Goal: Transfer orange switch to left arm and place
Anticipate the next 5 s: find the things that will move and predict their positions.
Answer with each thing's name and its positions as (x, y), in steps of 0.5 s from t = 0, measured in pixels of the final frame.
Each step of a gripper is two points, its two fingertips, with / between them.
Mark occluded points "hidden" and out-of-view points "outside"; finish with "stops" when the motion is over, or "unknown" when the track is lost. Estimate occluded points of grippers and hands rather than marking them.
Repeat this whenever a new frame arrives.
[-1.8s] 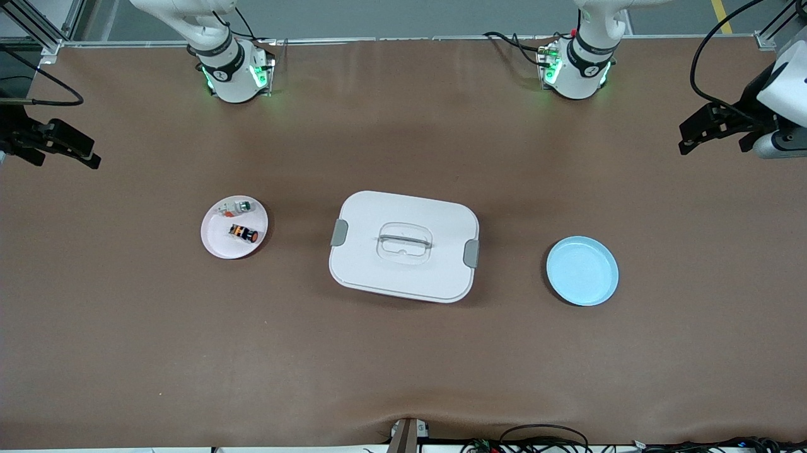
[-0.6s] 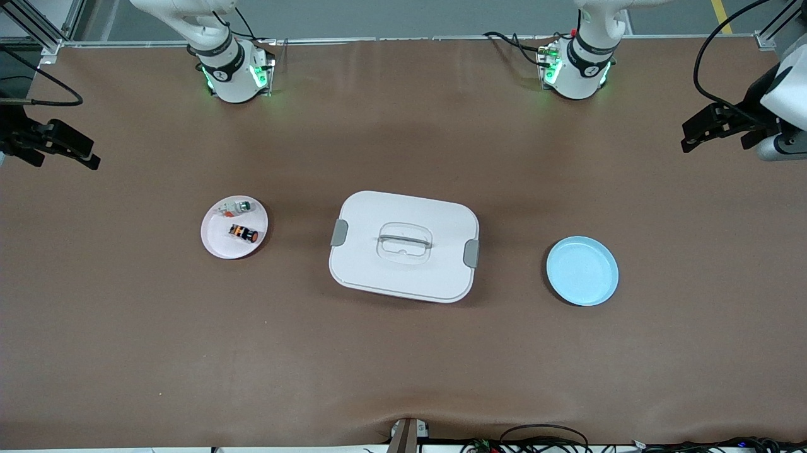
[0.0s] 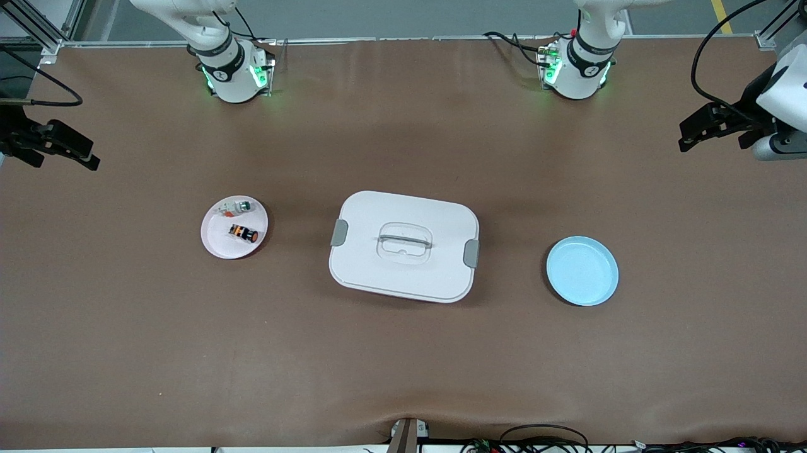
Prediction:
robot's right gripper: (44, 163)/(96, 166) (44, 163)/(95, 166) (43, 164)/(94, 167) (51, 174)/(102, 177) (89, 200)/(134, 203) (153, 226)/(191, 229) (198, 226)/(231, 232) (221, 231)/(252, 238) stops

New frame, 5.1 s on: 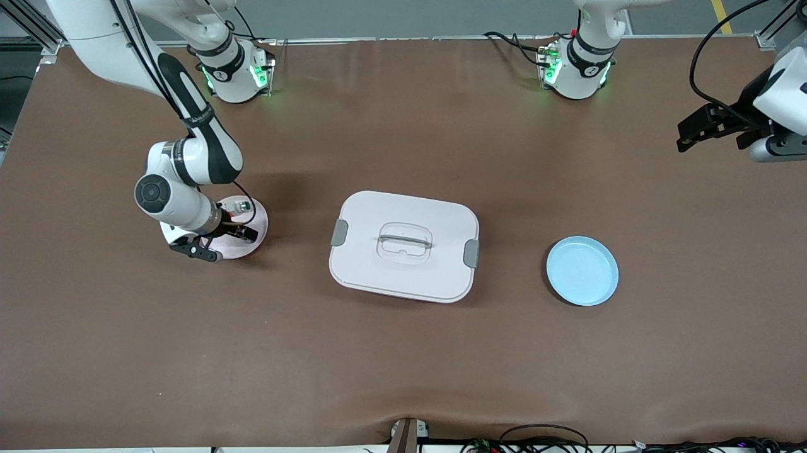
orange and black switch: (243, 234) (243, 234) (243, 234) (244, 231) (245, 226) (286, 216) (356, 211) (416, 213) (441, 212) (466, 210) (478, 210)
robot's left gripper: (681, 148)/(735, 145) (681, 148)/(735, 145) (680, 148)/(734, 146) (680, 148)/(734, 146) (680, 148)/(734, 146) (670, 148)/(723, 147) (605, 163)/(652, 167) (527, 184)/(569, 186) (490, 213)/(526, 216) (470, 213)/(499, 218) (467, 211)/(492, 216)
robot's right gripper: (222, 229)/(251, 237) (223, 229)/(252, 237) (229, 230)/(251, 236) (230, 225)/(251, 232) (228, 213)/(250, 225) (279, 202)/(298, 221) (353, 195)/(367, 222) (423, 202)/(429, 234) (459, 200)/(461, 233) (477, 199)/(478, 232) (482, 197)/(483, 231)

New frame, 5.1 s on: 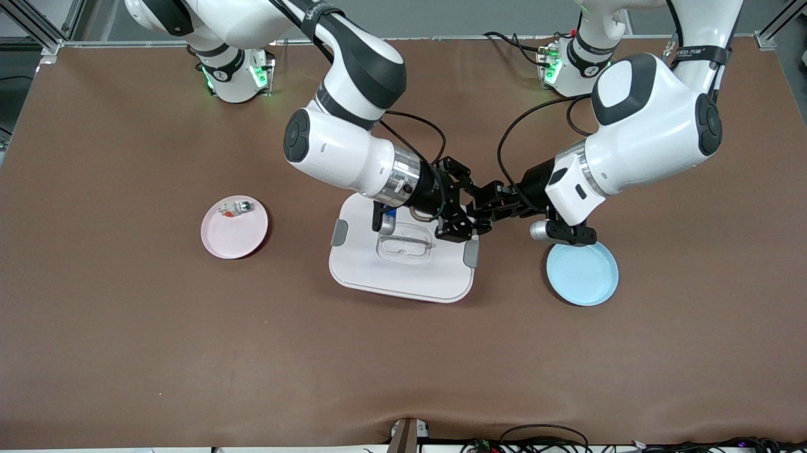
orange and black switch: (480, 210) (486, 210) (492, 219) (525, 228) (562, 237) (598, 246) (603, 256) (603, 261) (595, 264) (587, 266) (584, 269)
robot's left gripper: (467, 211)/(491, 216) (469, 211)/(485, 216) (473, 212)/(488, 218) (506, 216)/(522, 225) (571, 220)/(585, 234) (593, 236)/(603, 253) (600, 250)/(606, 267) (603, 254)/(606, 271) (592, 259)/(595, 275) (584, 261)/(586, 276) (582, 265)/(584, 280)
robot's right gripper: (484, 197)/(485, 230) (489, 195)/(490, 228) (489, 193)/(489, 231) (426, 192)/(434, 238) (304, 186)/(329, 223) (207, 189)/(248, 207) (111, 196)/(160, 197) (94, 184)/(144, 185) (72, 194)/(119, 194) (74, 209)/(123, 208) (75, 189)/(123, 194)

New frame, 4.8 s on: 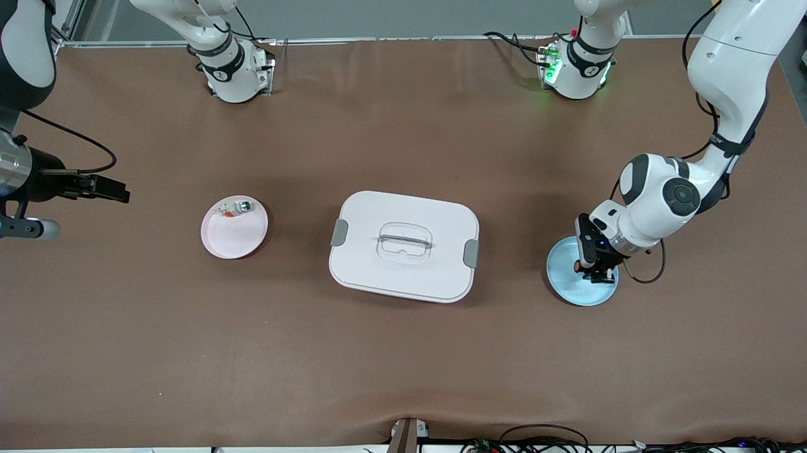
robot's left gripper: (583, 264)/(585, 278) (581, 266)/(583, 280) (581, 266)/(583, 281) (581, 265)/(585, 284) (593, 259)/(607, 291) (599, 245)/(624, 278) (616, 227)/(660, 249) (624, 226)/(675, 227) (657, 226)/(709, 224) (679, 203)/(736, 199) (674, 182)/(731, 178)
robot's right gripper: (79, 195)/(126, 198) (71, 187)/(120, 190) (59, 181)/(110, 183) (54, 181)/(106, 181) (46, 178)/(100, 176) (45, 177)/(99, 175) (47, 173)/(100, 171) (51, 168)/(103, 165) stops

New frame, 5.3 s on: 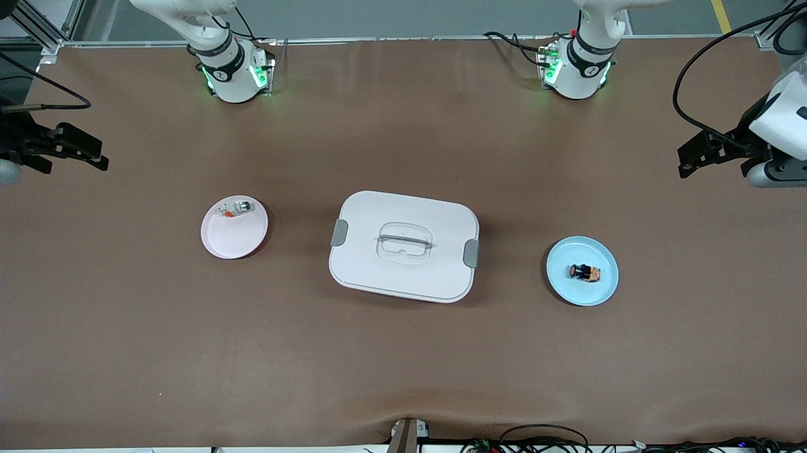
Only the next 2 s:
robot's left gripper: (682, 174)/(740, 173) (674, 153)/(729, 153) (672, 139)/(727, 139) (670, 139)/(724, 139) unknown

